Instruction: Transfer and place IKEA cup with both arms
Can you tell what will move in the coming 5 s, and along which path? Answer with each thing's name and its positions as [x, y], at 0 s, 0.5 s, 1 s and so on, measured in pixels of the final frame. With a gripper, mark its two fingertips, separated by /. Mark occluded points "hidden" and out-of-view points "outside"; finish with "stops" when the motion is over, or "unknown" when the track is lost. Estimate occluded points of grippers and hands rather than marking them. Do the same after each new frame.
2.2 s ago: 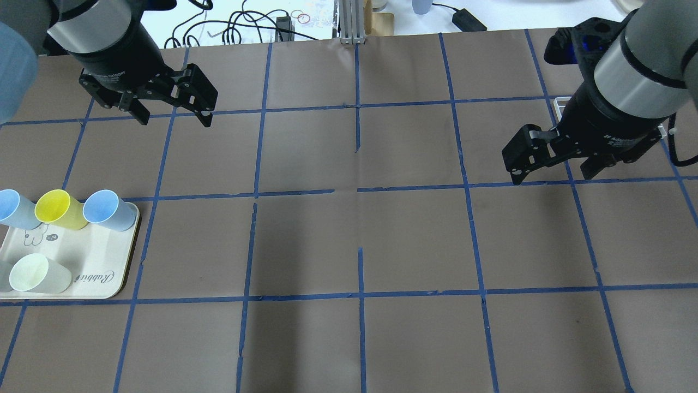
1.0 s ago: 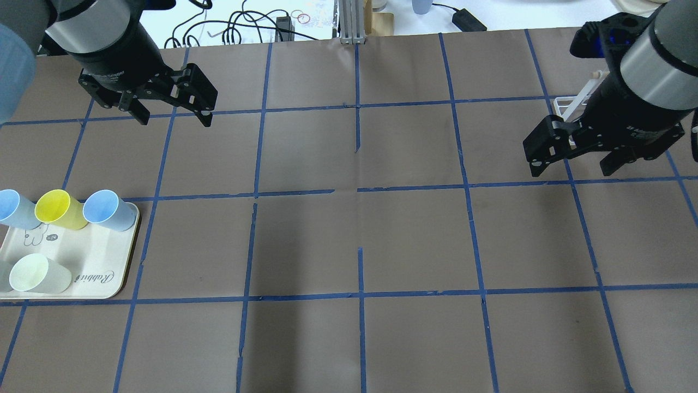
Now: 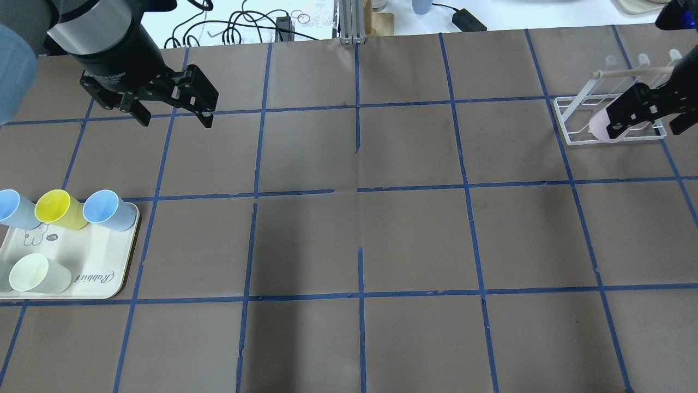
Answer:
robot's right gripper: [613, 133]/[672, 129] [640, 129]/[691, 118] [639, 116]/[685, 102] [629, 116]/[671, 101] [621, 119]/[661, 105] [615, 119]/[654, 105] [612, 118]/[650, 104] [611, 119]/[648, 106] [608, 119]/[644, 105] [605, 120]/[639, 108] [607, 120]/[639, 109]

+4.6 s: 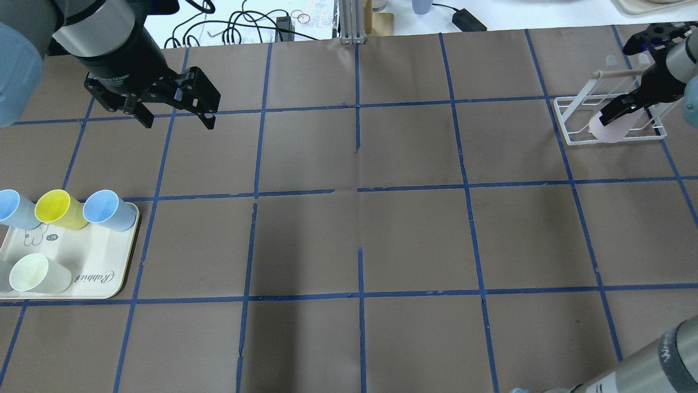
pink cup: [613, 120] [613, 120] [614, 120] [620, 114] [630, 103] [603, 106] [577, 109] [499, 124] [403, 116] [342, 84] [331, 60]
robot's left gripper: [154, 123]/[210, 124] [154, 122]/[210, 123] [153, 121]/[210, 122] [153, 121]/[210, 122] [153, 121]/[210, 122] [153, 120]/[210, 121] [162, 127]/[217, 123] [177, 137]/[217, 114] [225, 153]/[241, 114] [262, 148]/[258, 100] [276, 141]/[270, 94]
robot's right gripper: [606, 120]/[639, 108] [608, 120]/[639, 109] [610, 119]/[637, 109] [619, 110]/[647, 99] [632, 97]/[662, 86] [649, 90]/[682, 78] [604, 94]/[639, 86] [487, 118]/[523, 121] [389, 105]/[423, 124] [340, 59]/[363, 98] [335, 30]/[344, 80]

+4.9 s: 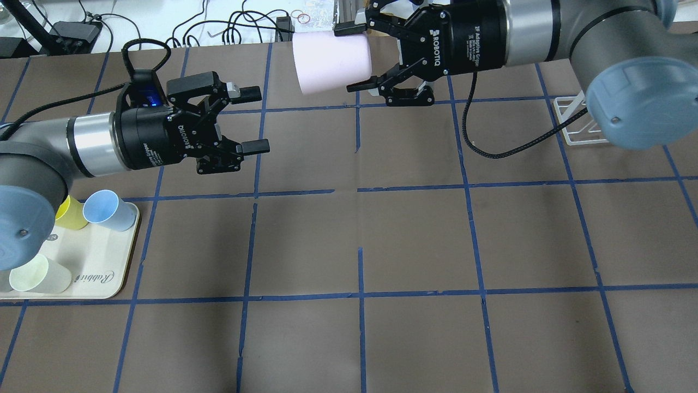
pink cup: [332, 61] [330, 56] [323, 60] [316, 63] [313, 65] [313, 67] [313, 68] [314, 68] [316, 67] [312, 86] [283, 139]
robot's left gripper: [272, 142]/[265, 95] [286, 132]/[280, 85] [283, 113]/[274, 64] [299, 118]/[292, 69] [304, 112]/[299, 72] [304, 105]/[300, 70] [307, 97]/[304, 78] [306, 88]/[306, 86] [306, 87]/[306, 86] [300, 96]/[300, 95] [265, 151]/[265, 150]
robot's right gripper: [335, 34]/[346, 84] [334, 28]/[341, 79] [331, 33]/[339, 83] [319, 39]/[328, 89] [318, 40]/[327, 90] [318, 41]/[327, 91] [319, 43]/[327, 92] [319, 43]/[328, 92] [325, 27]/[336, 97] [369, 3]/[373, 74] [417, 15]/[424, 79]

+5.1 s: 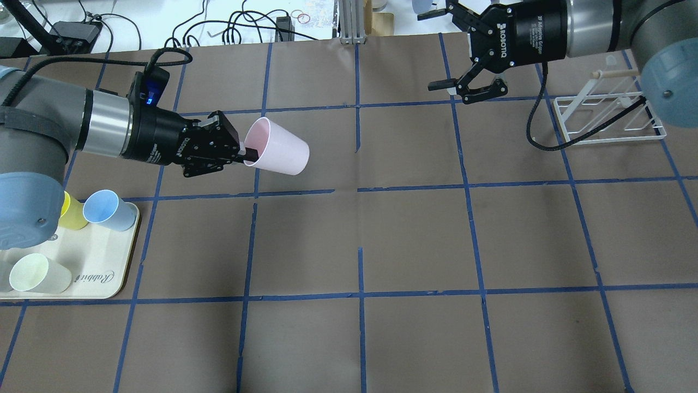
pink cup: [277, 147] [197, 199] [126, 239] [85, 267] [81, 272] [78, 273] [79, 274] [83, 275] [87, 278] stops
robot's left gripper: [258, 157]/[258, 156] [177, 203]/[178, 203] [99, 242]/[100, 242] [61, 268]/[63, 268] [57, 270]/[58, 270] [56, 270]/[57, 270] [57, 272]/[59, 272] [62, 274]/[64, 274] [67, 276]/[69, 276] [73, 280]/[74, 280] [66, 278]/[76, 279]
robot's right gripper: [419, 22]/[428, 85] [458, 92]/[493, 135] [488, 145]/[545, 167] [492, 164]/[554, 171] [507, 160]/[570, 167] stops

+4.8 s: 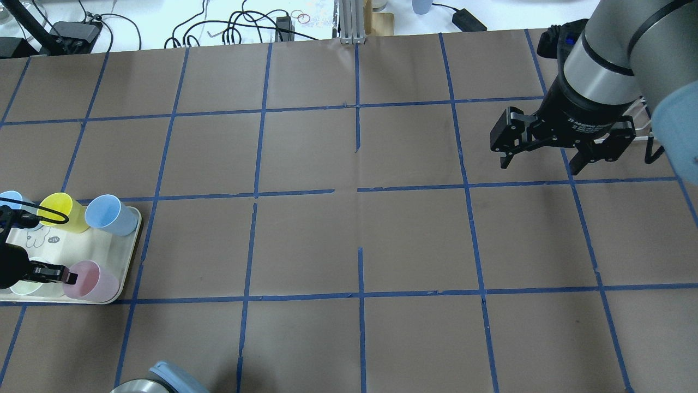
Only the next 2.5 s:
robot's left gripper: [72, 279]/[73, 279] [48, 272]/[73, 273] [20, 238]/[60, 238] [35, 209]/[84, 211] [93, 183]/[151, 181] [107, 138]/[167, 134]

